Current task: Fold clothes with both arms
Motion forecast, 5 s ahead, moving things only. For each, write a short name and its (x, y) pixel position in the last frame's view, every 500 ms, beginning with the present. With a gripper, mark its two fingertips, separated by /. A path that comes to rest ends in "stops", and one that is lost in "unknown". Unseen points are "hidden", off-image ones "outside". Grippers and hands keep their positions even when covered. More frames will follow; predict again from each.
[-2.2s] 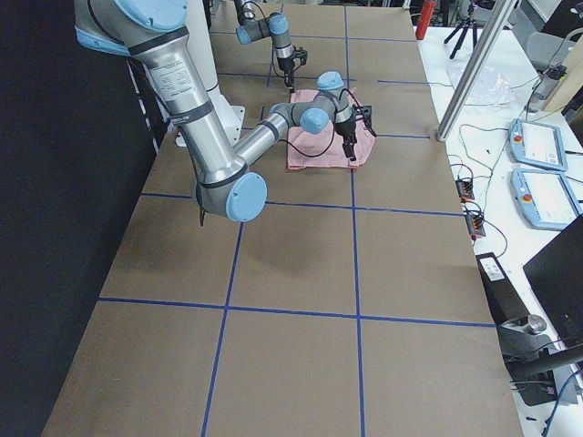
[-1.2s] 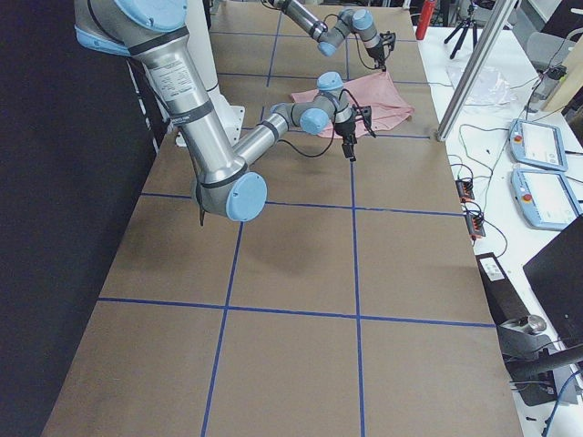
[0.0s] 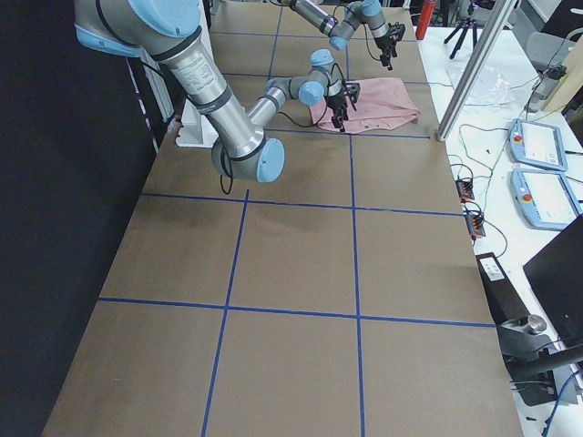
pink shirt: (364, 106) (364, 106) (364, 106) (364, 106) (364, 106) (364, 106) (364, 106) (361, 108) (358, 110) (334, 121) (319, 129)
robot's right gripper: (347, 120)/(343, 133) (337, 120)/(334, 128) (333, 123)/(330, 130) (330, 124)/(327, 130) (327, 125)/(325, 130) (326, 126)/(324, 130) (326, 127)/(325, 129) (325, 127)/(325, 127) (319, 129)/(319, 129) (284, 135)/(284, 136) (269, 137)/(268, 140)

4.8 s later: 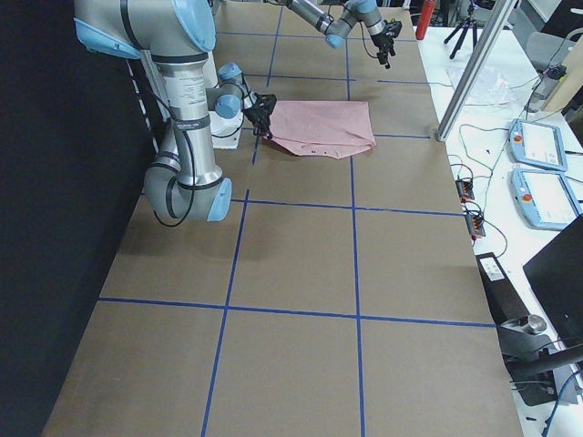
robot's left gripper: (392, 59)/(387, 71) (387, 61)/(383, 72) (347, 67)/(344, 73) (296, 80)/(296, 84) (273, 95)/(275, 100) (266, 101)/(267, 106) stops
robot's right gripper: (272, 138)/(272, 139) (269, 128)/(267, 139) (272, 116)/(269, 134) (279, 117)/(276, 135) (282, 117)/(279, 136) (282, 117)/(279, 136) (282, 117)/(279, 136) (282, 117)/(279, 136) (282, 120)/(278, 138) (283, 126)/(278, 139) (277, 136)/(272, 146)

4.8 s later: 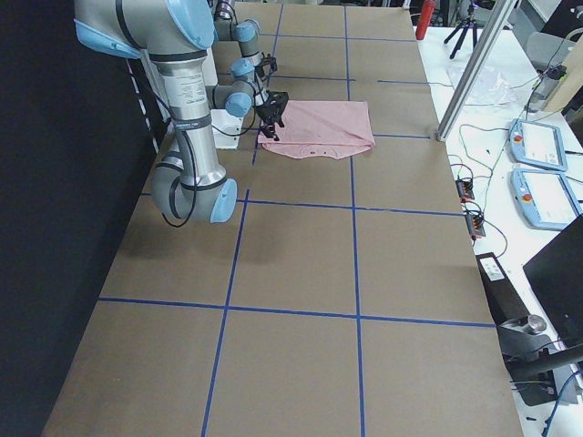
pink shirt: (318, 129) (318, 129) (318, 129) (318, 129) (318, 129) (318, 129) (315, 128) (310, 126) (307, 125) stops
robot's left gripper: (264, 105)/(264, 105) (264, 105)/(264, 105) (264, 105)/(264, 105) (264, 105)/(264, 105) (264, 105)/(264, 105) (264, 105)/(264, 105) (264, 104)/(264, 104) (262, 93)/(262, 93) (255, 60)/(255, 60) (288, 69)/(288, 69) (321, 88)/(321, 88)
robot's right gripper: (281, 133)/(276, 144) (273, 137)/(269, 146) (273, 138)/(270, 147) (273, 141)/(270, 147) (271, 144)/(270, 144) (271, 144)/(270, 144) (271, 141)/(271, 141) (269, 129)/(269, 129) (259, 113)/(259, 113) (276, 114)/(276, 114) (316, 122)/(316, 122)

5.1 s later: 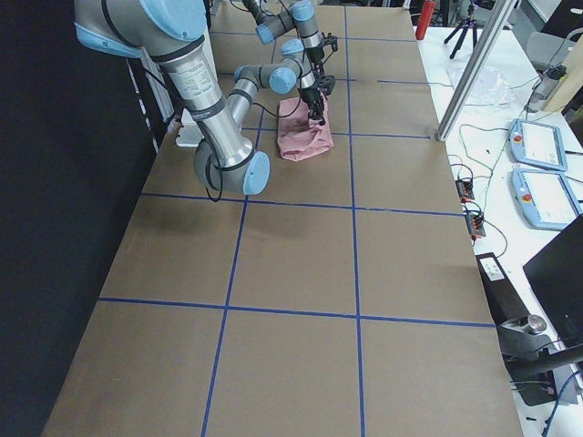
pink shirt: (304, 129) (309, 129) (314, 129) stops
robot's left gripper: (323, 89)/(323, 89) (343, 83)/(342, 88) (345, 77)/(342, 86) (344, 71)/(340, 81) (350, 41)/(342, 50) outside outside outside outside stops
robot's right gripper: (322, 124)/(322, 125) (357, 132)/(356, 136) (359, 122)/(359, 134) (354, 125)/(355, 139) (356, 143)/(362, 159) (349, 206)/(362, 229) (305, 274)/(310, 306) (294, 293)/(295, 326) (295, 292)/(295, 325) (292, 296)/(292, 330) (291, 298)/(292, 331)

